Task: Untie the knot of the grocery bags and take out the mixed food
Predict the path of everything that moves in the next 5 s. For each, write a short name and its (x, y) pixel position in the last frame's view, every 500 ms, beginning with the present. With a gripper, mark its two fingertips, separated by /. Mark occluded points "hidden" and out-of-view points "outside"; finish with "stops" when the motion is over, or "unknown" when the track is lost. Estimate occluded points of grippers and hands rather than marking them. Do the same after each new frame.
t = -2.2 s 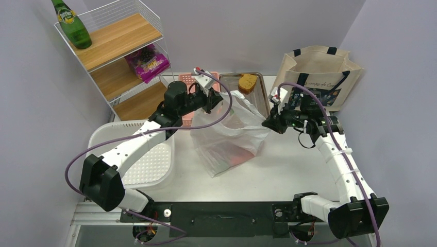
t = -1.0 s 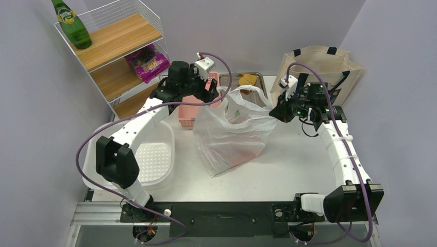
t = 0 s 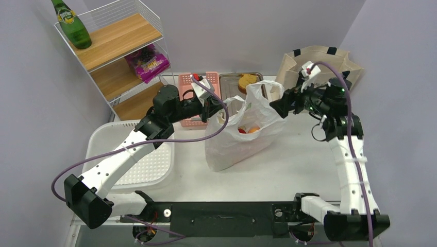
white plastic grocery bag: (244, 128) (243, 130) (247, 135) (249, 140) (248, 142) (247, 144) (244, 145) (239, 145) (239, 131) (239, 128) (240, 128)
orange peach: (254, 130) hidden hidden hidden hidden (257, 140) hidden hidden hidden hidden hidden
robot's left gripper: (226, 103)/(227, 104) (228, 105)/(229, 106) (225, 110)/(226, 112) (224, 128)/(223, 141) (222, 110)/(220, 126) (214, 142)/(213, 144) (217, 148)/(217, 150) (202, 154)/(200, 158) (195, 97)/(201, 114) (185, 66)/(197, 79) (230, 88)/(233, 107)
robot's right gripper: (270, 103)/(286, 92) (242, 132)/(252, 116) (247, 121)/(248, 120) (257, 122)/(258, 121) (254, 142)/(254, 141) (256, 153)/(261, 137) (263, 131)/(276, 114) (267, 130)/(267, 129) (259, 119)/(260, 119) stops

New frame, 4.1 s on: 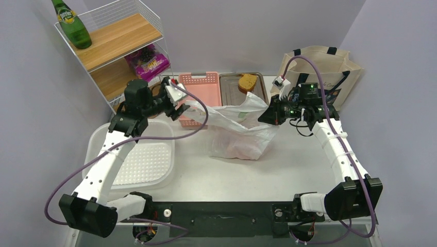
white plastic grocery bag: (238, 128) (239, 128) (240, 128) (243, 127) (241, 127) (240, 128) (239, 127) (240, 135) (238, 141) (233, 139) (228, 137)
robot's left gripper: (181, 90)/(190, 106) (199, 62)/(209, 77) (240, 103)/(239, 121) (226, 151)/(225, 153) (238, 118)/(237, 138) (226, 123)/(224, 141) (222, 137)/(222, 138) (208, 165)/(207, 166) (218, 141)/(215, 158) (224, 115)/(230, 134) (220, 109)/(221, 110)
robot's right gripper: (258, 119)/(259, 119) (256, 118)/(257, 117) (256, 117)/(257, 117) (261, 110)/(262, 110) (260, 109)/(261, 109) (260, 108)/(261, 108) (260, 107)/(261, 107) (261, 106)/(262, 106) (255, 116)/(256, 116) (255, 110)/(256, 110) (260, 120)/(261, 119)

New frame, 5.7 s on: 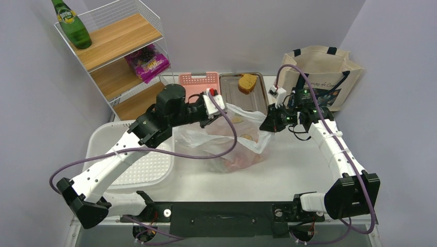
white plastic grocery bag: (227, 139) (230, 141) (234, 146) (237, 139) (234, 145) (232, 141) (231, 140) (233, 144) (234, 143) (247, 143) (252, 143)
red tomato: hidden hidden (239, 145) (239, 132) (237, 136) hidden hidden hidden (257, 122) (259, 109) (200, 97)
red pomegranate: hidden hidden (231, 152) hidden (245, 143) (246, 140) hidden hidden (235, 141) (247, 141) (253, 141)
orange carrot: hidden hidden hidden hidden (233, 151) (233, 150) (231, 151) (232, 151) (231, 152) (243, 153) (248, 152)
robot's left gripper: (226, 107)/(227, 113) (227, 142)/(228, 144) (220, 174)/(218, 184) (229, 145)/(228, 157) (227, 142)/(226, 154) (233, 134)/(231, 146) (232, 132)/(230, 144) (241, 136)/(239, 148) (259, 124)/(258, 138) (266, 101)/(269, 115) (206, 86)/(214, 97)
robot's right gripper: (259, 128)/(260, 128) (261, 127)/(262, 127) (267, 138)/(268, 138) (269, 138)/(270, 138) (263, 143)/(264, 142) (263, 140)/(264, 139) (265, 141)/(266, 141) (265, 141)/(266, 141) (269, 139)/(270, 139) (287, 143)/(288, 143) (291, 144)/(293, 144)

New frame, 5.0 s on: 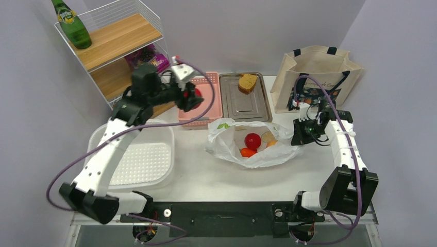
white plastic grocery bag: (252, 143) (242, 139) (238, 142) (239, 142) (240, 141) (242, 140) (245, 138) (244, 138) (243, 139) stops
red tomato: (194, 96) (137, 156) (143, 154) (150, 166) (153, 171) (156, 167) hidden hidden (159, 161) stops
red pomegranate: (253, 141) (252, 140) (249, 140) (249, 140) (250, 141) (251, 142) (253, 142) (259, 132) (246, 101) (205, 82) (201, 101)
orange carrot: (248, 152) (245, 150) (244, 151) (244, 151) (244, 150) (243, 150) stops
robot's left gripper: (197, 87)/(205, 99) (145, 147)/(152, 157) (150, 145)/(157, 155) (150, 128)/(161, 142) (229, 125)/(228, 138) (254, 133)/(252, 148) (252, 134)/(250, 149) (256, 121)/(257, 137) (252, 95)/(259, 107) (195, 84)/(208, 90) (194, 100)/(206, 107)
robot's right gripper: (291, 144)/(292, 144) (277, 139)/(278, 138) (276, 143)/(277, 142) (276, 143)/(277, 143) (275, 142)/(276, 141) (275, 141)/(276, 140) (275, 140)/(276, 140) (277, 139)/(278, 139) (280, 140)/(281, 140) (285, 144)/(286, 143) (283, 144)/(284, 143)

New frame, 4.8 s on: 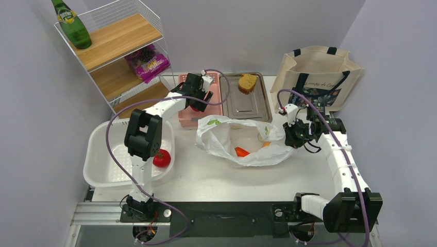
white plastic grocery bag: (242, 141) (240, 141) (239, 141) (237, 142) (234, 145) (233, 143) (234, 139) (230, 142) stops
red pomegranate: (198, 105) (207, 94) (210, 95) stops
orange peach: (266, 145) hidden hidden hidden hidden hidden hidden hidden (247, 150) (248, 149) (250, 148)
robot's left gripper: (192, 101)/(204, 107) (194, 94)/(208, 102) (195, 87)/(208, 96) (237, 118)/(237, 125) (240, 145)/(237, 152) (236, 150)/(233, 159) (240, 139)/(238, 147) (231, 121)/(231, 131) (230, 141)/(229, 150) (220, 138)/(221, 153) (235, 145)/(234, 151)
robot's right gripper: (285, 144)/(286, 143) (278, 142)/(279, 141) (275, 142)/(276, 141) (268, 142)/(269, 141) (267, 144)/(268, 143) (266, 145)/(267, 144) (266, 146)/(267, 145) (270, 145)/(271, 144) (266, 142)/(267, 141) (270, 151)/(271, 150) (269, 151)/(270, 150)

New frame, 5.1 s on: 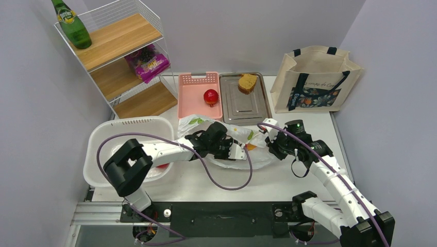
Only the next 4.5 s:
white plastic grocery bag: (229, 144) (229, 145) (240, 138) (234, 139) (227, 141) (223, 143) (221, 148) stops
orange carrot: hidden hidden (238, 136) (202, 122) (157, 103) (134, 136) (131, 155) (130, 162) (129, 159) (129, 158)
orange peach: (250, 147) (250, 149) (243, 143) hidden hidden hidden (224, 154) (222, 154) (222, 155) (224, 157)
robot's left gripper: (232, 148)/(231, 155) (230, 150)/(229, 158) (235, 132)/(236, 142) (250, 102)/(253, 113) (178, 76)/(185, 82) (128, 144)/(134, 149) (124, 148)/(137, 158) (166, 104)/(173, 117) (224, 143)/(224, 149) (221, 142)/(224, 160)
robot's right gripper: (269, 151)/(270, 150) (269, 151)/(270, 150) (272, 148)/(273, 147) (267, 140)/(268, 139) (269, 135)/(270, 134) (266, 126)/(267, 125) (258, 122)/(259, 121) (261, 134)/(261, 132) stops

